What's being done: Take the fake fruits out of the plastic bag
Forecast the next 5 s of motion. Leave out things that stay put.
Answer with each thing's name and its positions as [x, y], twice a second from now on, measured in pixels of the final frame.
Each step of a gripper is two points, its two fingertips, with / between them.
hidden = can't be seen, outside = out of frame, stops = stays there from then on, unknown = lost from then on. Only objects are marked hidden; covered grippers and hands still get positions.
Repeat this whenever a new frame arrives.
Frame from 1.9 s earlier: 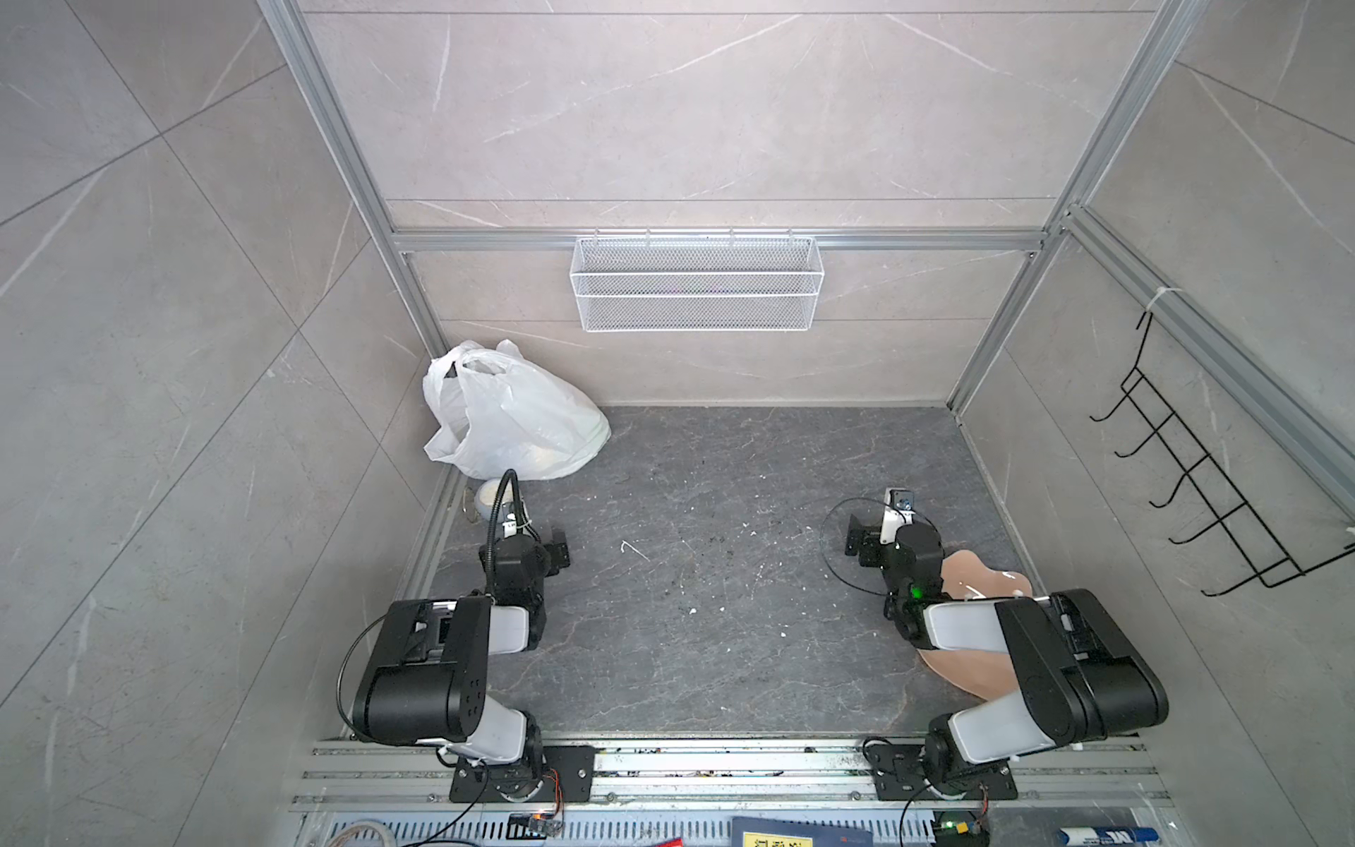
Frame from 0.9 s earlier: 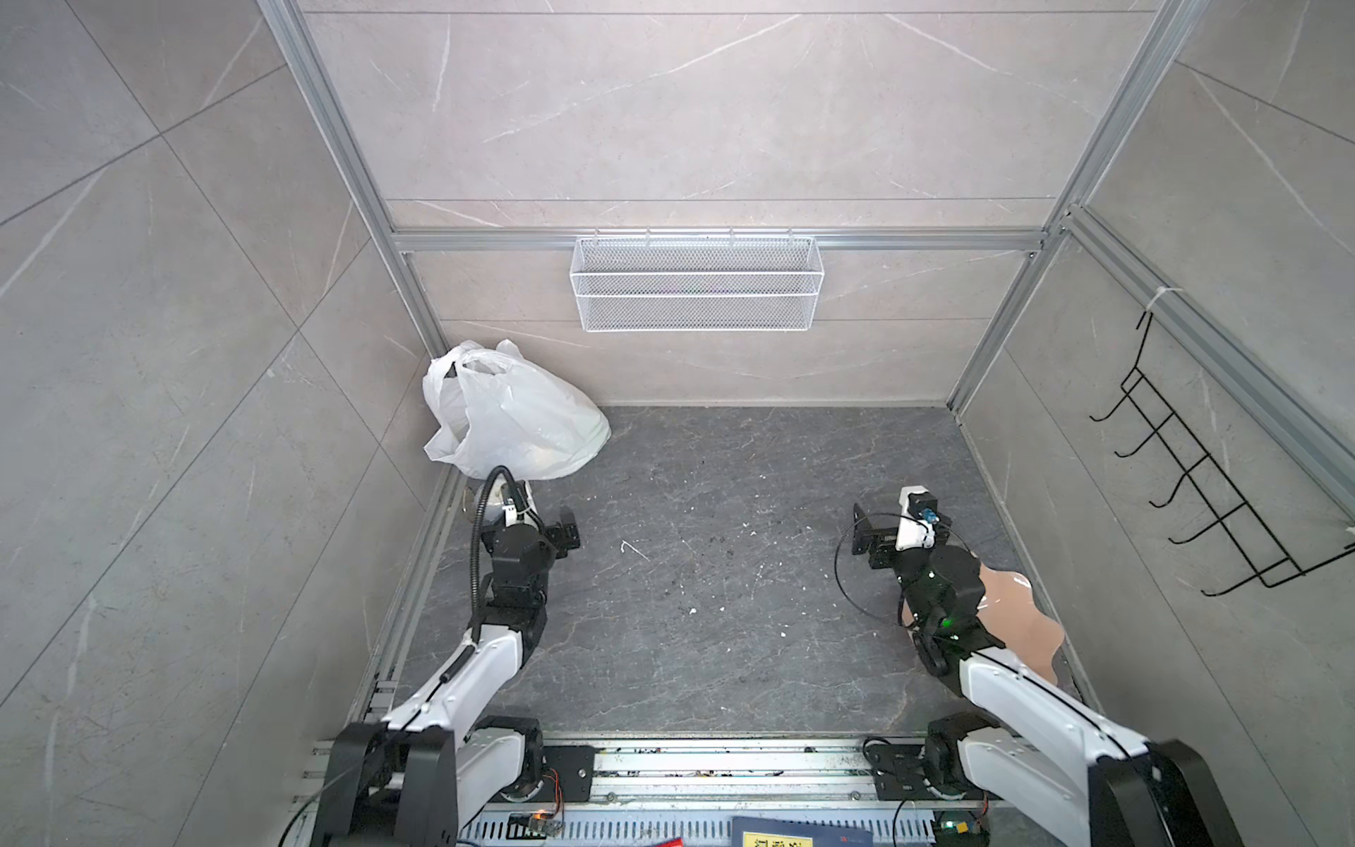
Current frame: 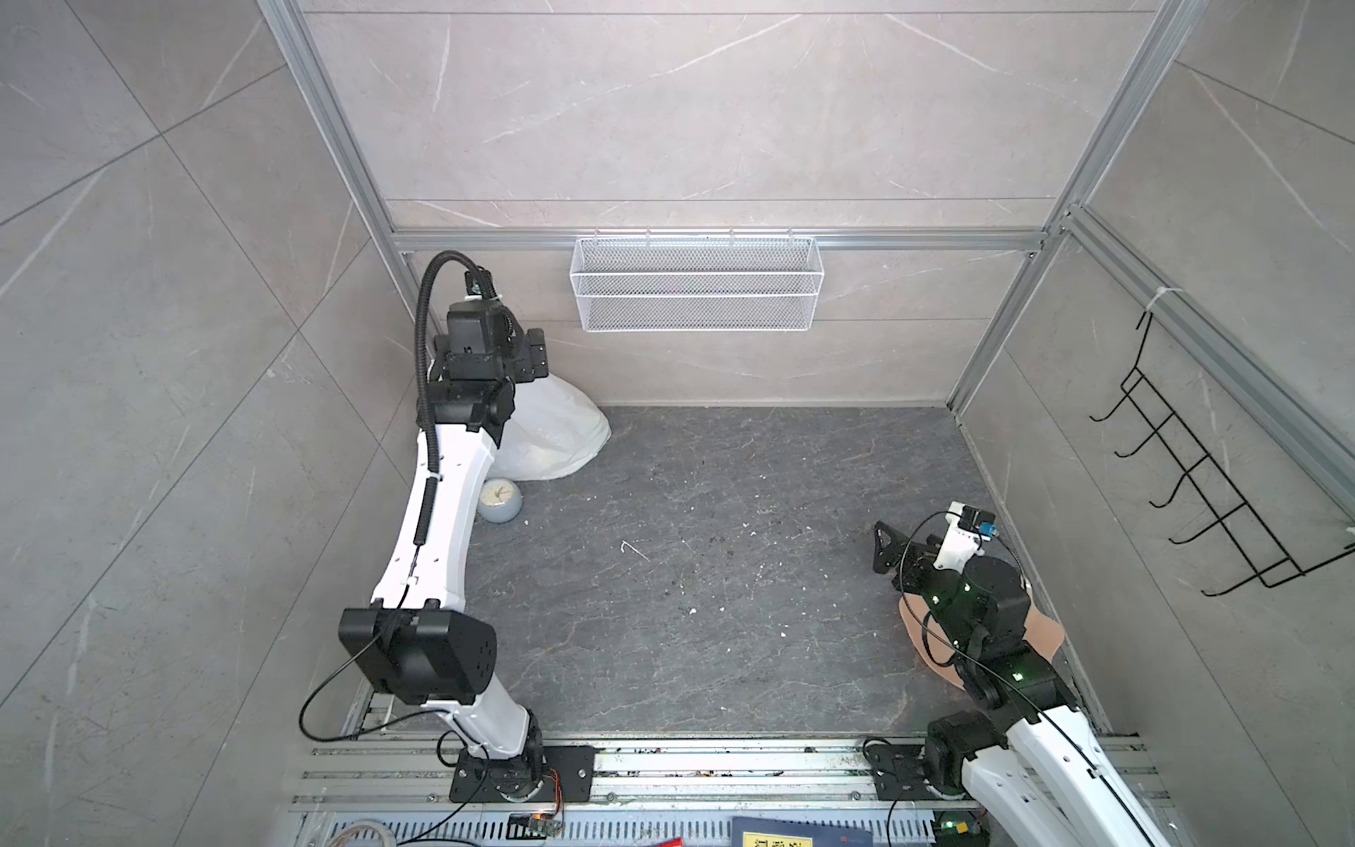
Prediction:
white plastic bag: [514, 415] [518, 414] [527, 411] [559, 402] [625, 453] [682, 499] [686, 504] stops
left gripper: [470, 356]/[508, 356] [468, 358]/[494, 358] [479, 355]/[495, 355] [546, 328]/[557, 330] [599, 391]/[607, 395] [662, 455]/[639, 492] [685, 475]/[633, 538] [685, 482]/[637, 535] [680, 490]/[657, 526] [639, 490]/[639, 506] [618, 490]/[622, 499]
right gripper: [879, 525]/[932, 538] [876, 527]/[929, 540] [874, 529]/[927, 542] [872, 529]/[923, 542] [849, 533]/[882, 563] [814, 544]/[835, 587] [703, 553]/[727, 593] [685, 530]/[696, 563] [717, 533]/[723, 550] [742, 546]/[748, 554] [748, 554]/[755, 561]

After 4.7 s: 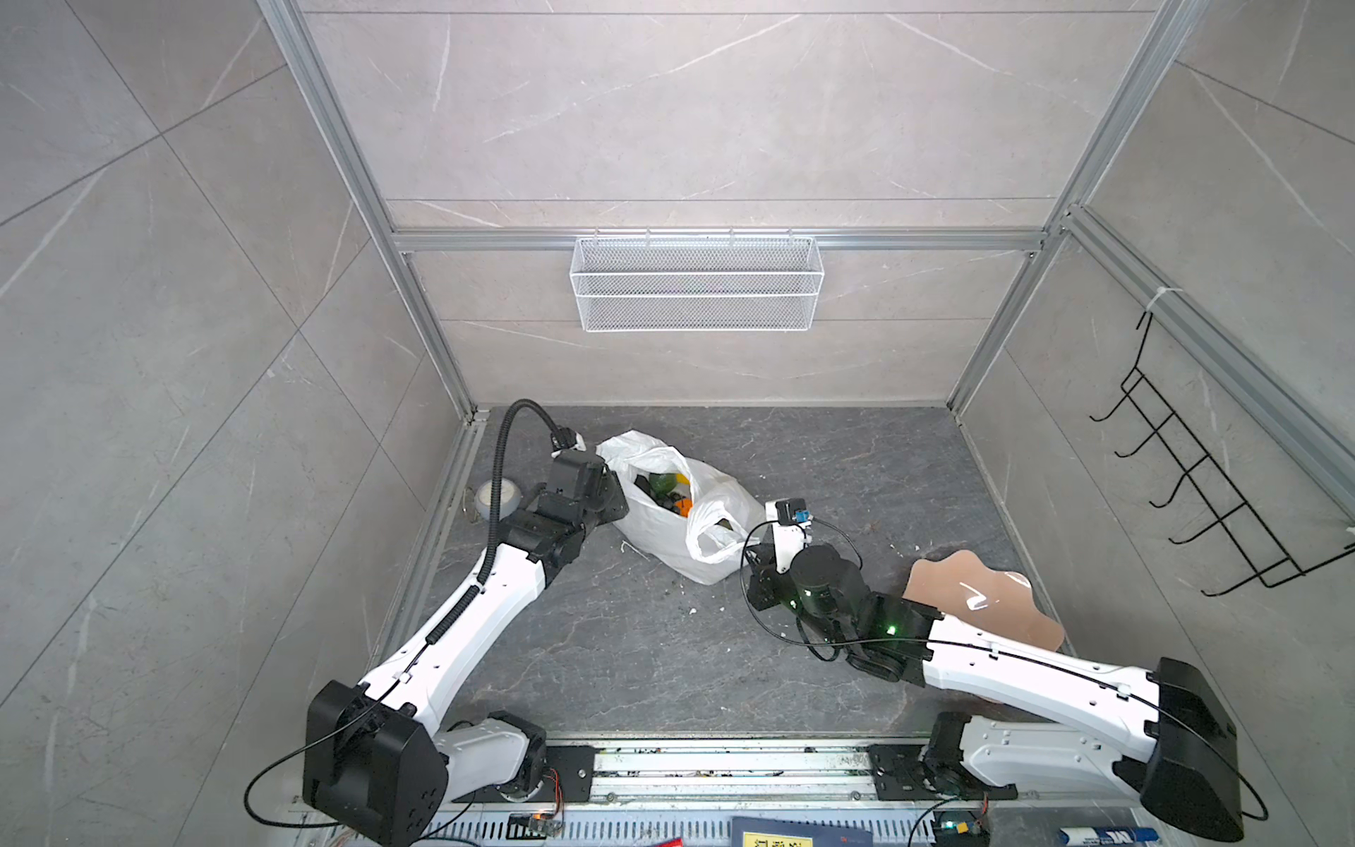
white plastic bag: [684, 508] [686, 510] [684, 516] [637, 497] [614, 495] [624, 503] [623, 502] [622, 515] [629, 519] stops
yellow fake fruit: [682, 483] hidden hidden hidden [599, 470] hidden hidden hidden hidden hidden hidden
green fake fruit: [661, 485] [662, 488] hidden hidden [629, 464] hidden hidden hidden hidden hidden hidden
left gripper: [614, 487]/[618, 495] [621, 492]/[625, 501] [609, 517]/[615, 525] [560, 484]/[568, 494] [575, 504]/[584, 512] [617, 540]/[625, 548] [619, 551]/[628, 559] [587, 552]/[602, 565] [598, 503]/[610, 528] [625, 501]/[639, 514] [613, 515]/[627, 534]
right gripper: [745, 548]/[752, 557] [751, 557]/[757, 564] [771, 539]/[776, 550] [718, 459]/[720, 470] [716, 468]/[723, 486] [717, 519]/[731, 548] [680, 529]/[691, 557] [689, 557]/[698, 580] [690, 564]/[700, 590] [690, 560]/[700, 591] [711, 547]/[719, 559]

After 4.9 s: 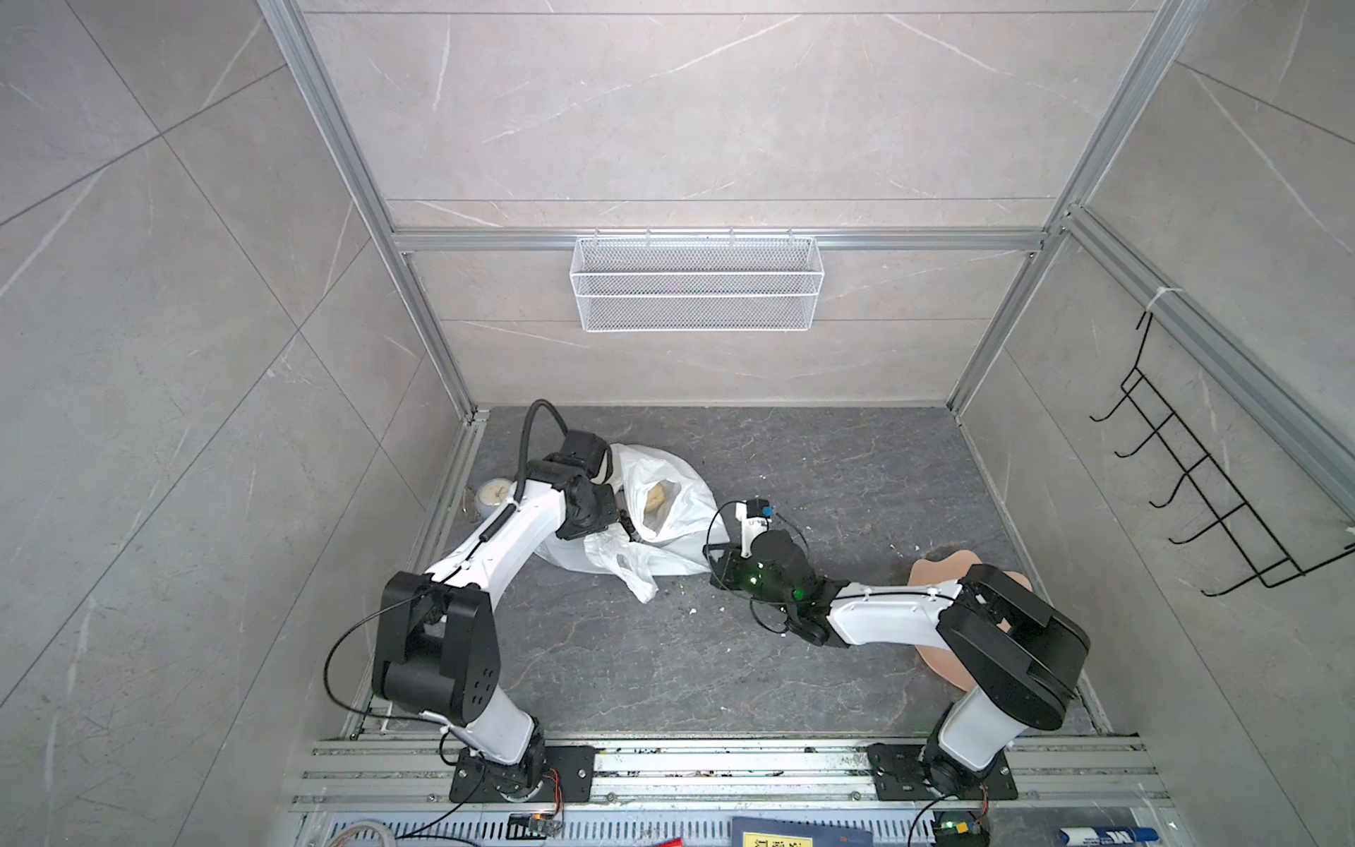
left gripper: [616, 515]/[631, 536] [601, 515]/[610, 525] [582, 519]/[589, 525] [584, 524]/[590, 530] [584, 527]/[591, 534] [585, 528]/[591, 534] [586, 528]/[592, 535] [586, 529]/[593, 536] [560, 526]/[568, 542] [579, 514]/[592, 539] [610, 522]/[620, 540]
right gripper: [705, 548]/[714, 561] [733, 540]/[739, 551] [733, 553]/[739, 561] [682, 555]/[697, 574] [650, 561]/[668, 584] [644, 567]/[662, 586] [641, 567]/[659, 584] [637, 567]/[656, 582] [624, 579]/[640, 597] [616, 586]/[631, 606] [621, 589]/[633, 610]

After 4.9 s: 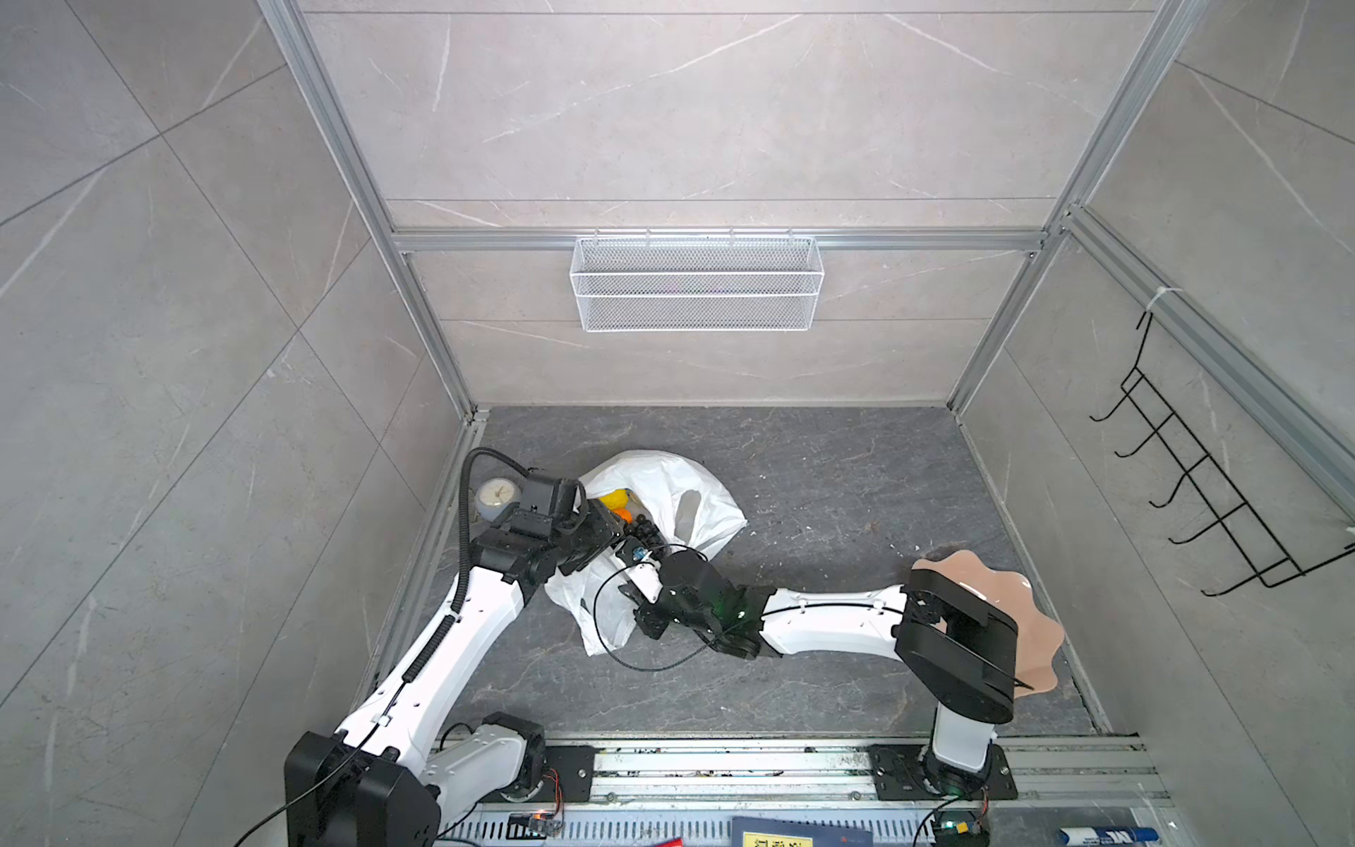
white plastic bag: [644, 534] [650, 542] [648, 544] [646, 546] [648, 546] [641, 543] [634, 542] [628, 550] stops
orange fake fruit: [622, 517] hidden hidden hidden [620, 529] [612, 535] [607, 540] [612, 540] hidden [614, 542] [614, 542]
yellow fake fruit: [612, 500] hidden hidden hidden hidden hidden [608, 526] [614, 527] hidden hidden hidden
left gripper: [612, 517]/[622, 536] [599, 555]/[606, 565] [595, 566]/[602, 577] [593, 579]/[599, 589] stops
right gripper: [620, 587]/[633, 608] [622, 606]/[633, 625] [619, 609]/[631, 630] [613, 625]/[625, 646] [616, 636]/[628, 657] [624, 586]/[638, 605] [631, 534]/[646, 552] [641, 504]/[652, 519] [663, 488]/[670, 500] [715, 509]/[722, 531] [809, 551]/[813, 573]

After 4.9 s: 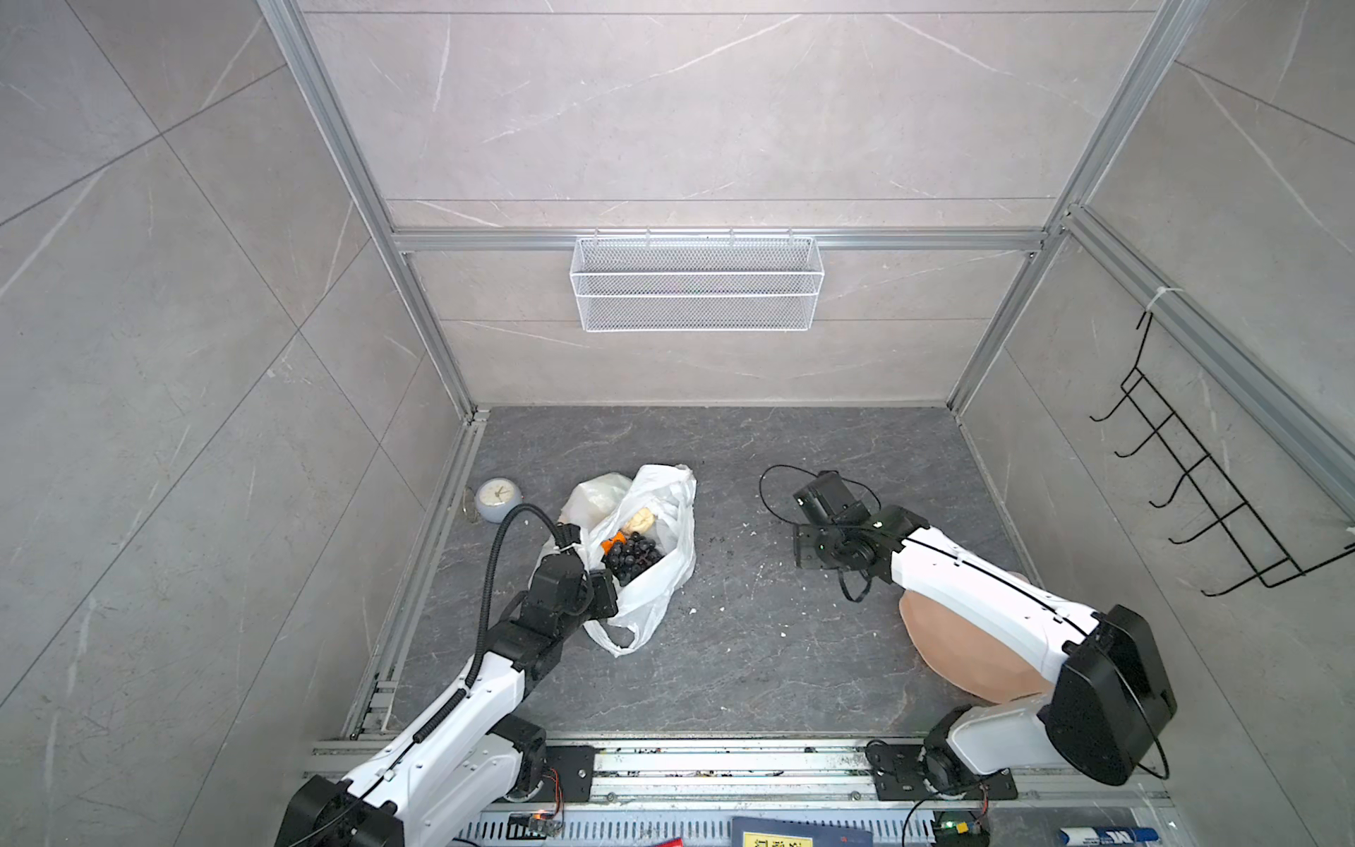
pink scalloped plate: [982, 625] [982, 625] [982, 625] [953, 616] [821, 580] [768, 582] stops
right gripper: [796, 540]/[798, 567] [844, 580]/[853, 590] [891, 620]/[908, 612] [866, 617]/[881, 611] [752, 608]/[766, 601] [693, 619]/[714, 610] [656, 587]/[677, 594] [618, 576]/[636, 589] [610, 579]/[631, 591] [617, 575]/[640, 588] [614, 541]/[635, 549]

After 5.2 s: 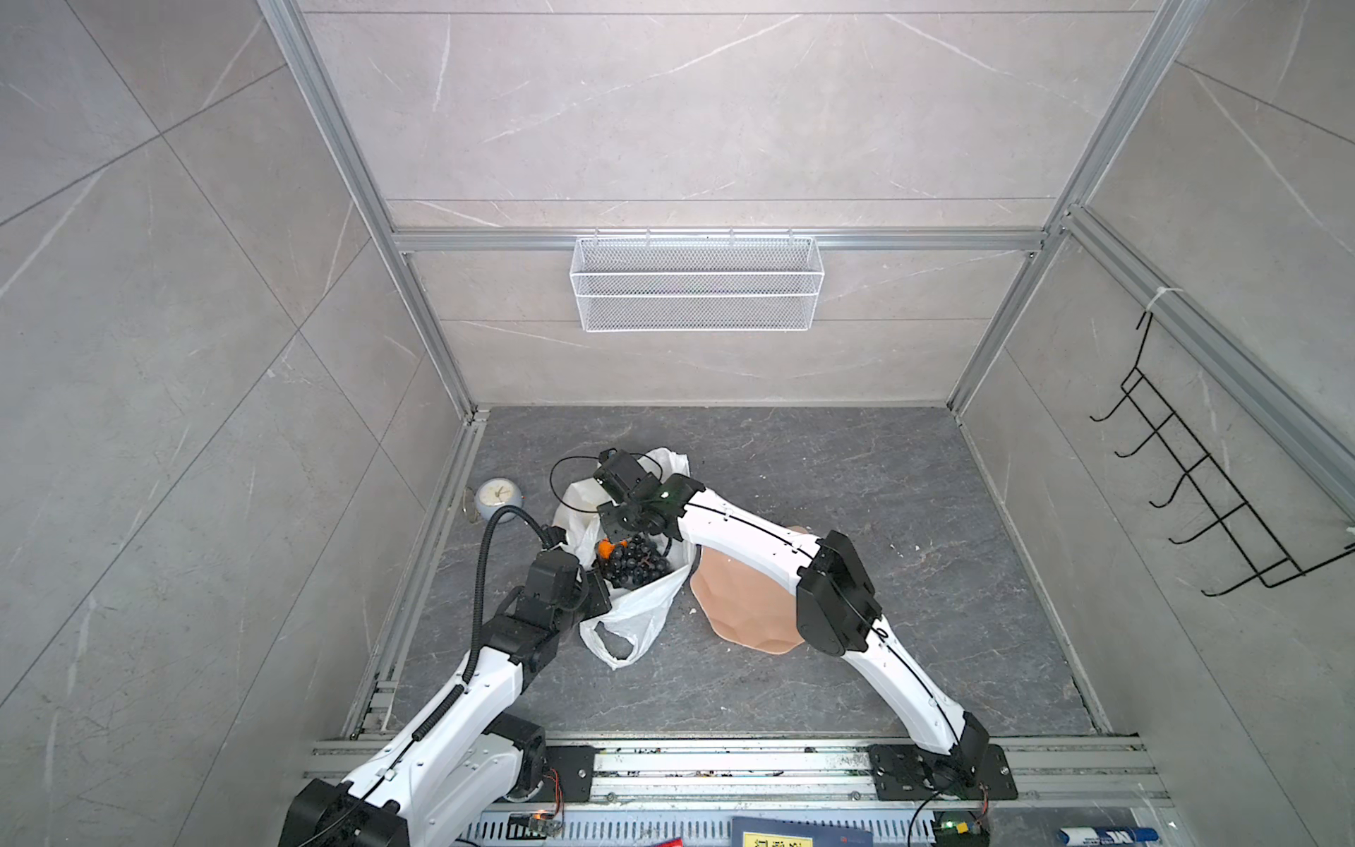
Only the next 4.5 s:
left gripper: [593, 582]/[601, 591] [593, 582]/[601, 591] [587, 568]/[599, 591] [585, 530]/[604, 558] [589, 517]/[607, 538] [592, 516]/[605, 528] [589, 508]/[600, 518] stops

